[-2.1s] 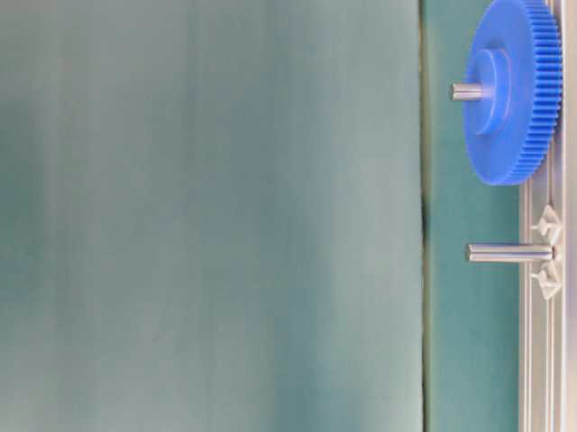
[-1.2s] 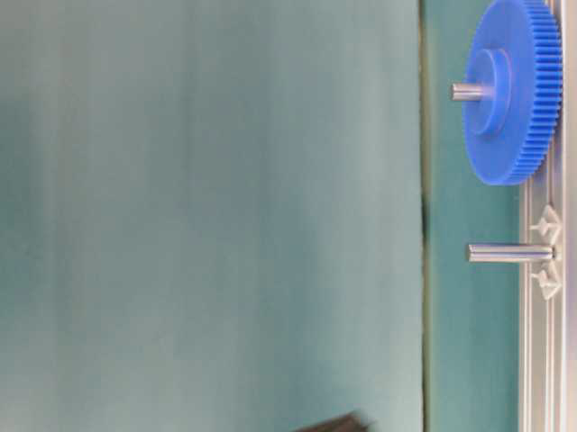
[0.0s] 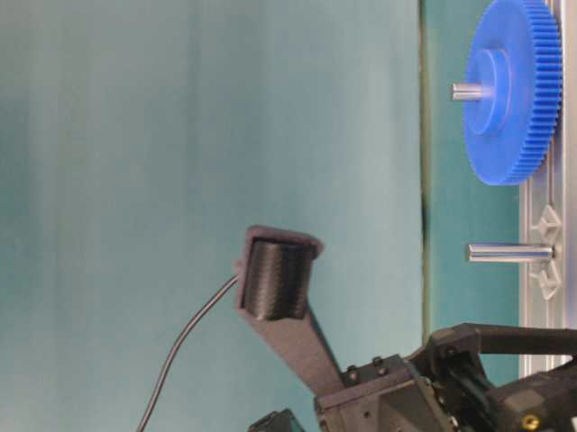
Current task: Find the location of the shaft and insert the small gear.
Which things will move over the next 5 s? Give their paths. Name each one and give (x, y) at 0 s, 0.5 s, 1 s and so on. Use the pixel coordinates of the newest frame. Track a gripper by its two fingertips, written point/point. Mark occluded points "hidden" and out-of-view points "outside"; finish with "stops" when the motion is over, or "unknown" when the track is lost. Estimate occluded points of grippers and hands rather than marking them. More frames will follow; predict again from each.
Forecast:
small blue gear: hidden hidden hidden hidden hidden (501, 303) (441, 267) (467, 254) (466, 250) (465, 259) (466, 253)
black gripper: outside outside outside outside outside (506, 313)/(483, 290) (438, 270)/(424, 258) (466, 253)/(452, 243) (467, 244)/(455, 235) (463, 265)/(449, 254) (463, 253)/(451, 244)

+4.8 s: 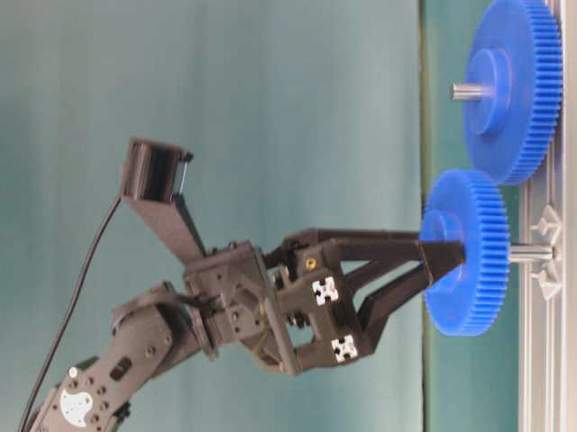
black gripper: (463, 253)/(451, 244) (463, 252)/(451, 243) (463, 251)/(451, 243) (463, 252)/(450, 244) (448, 254)/(437, 246) (434, 268)/(426, 261) (428, 290)/(422, 284) (407, 265)/(400, 261) (403, 240)/(394, 238) (458, 227)/(444, 228) (424, 263)/(416, 259)

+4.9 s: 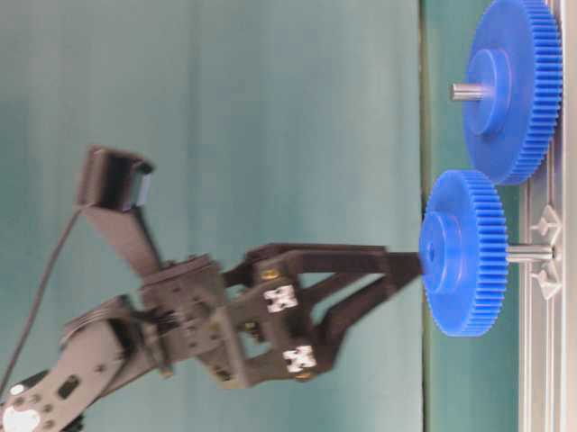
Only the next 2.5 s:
small blue gear: (464, 253) (464, 253) (464, 254) (464, 253) (479, 253) (531, 254)
black gripper: (421, 264)/(414, 259) (438, 262)/(428, 257) (456, 260)/(442, 254) (457, 258)/(444, 252) (458, 258)/(446, 253) (483, 265)/(472, 257)

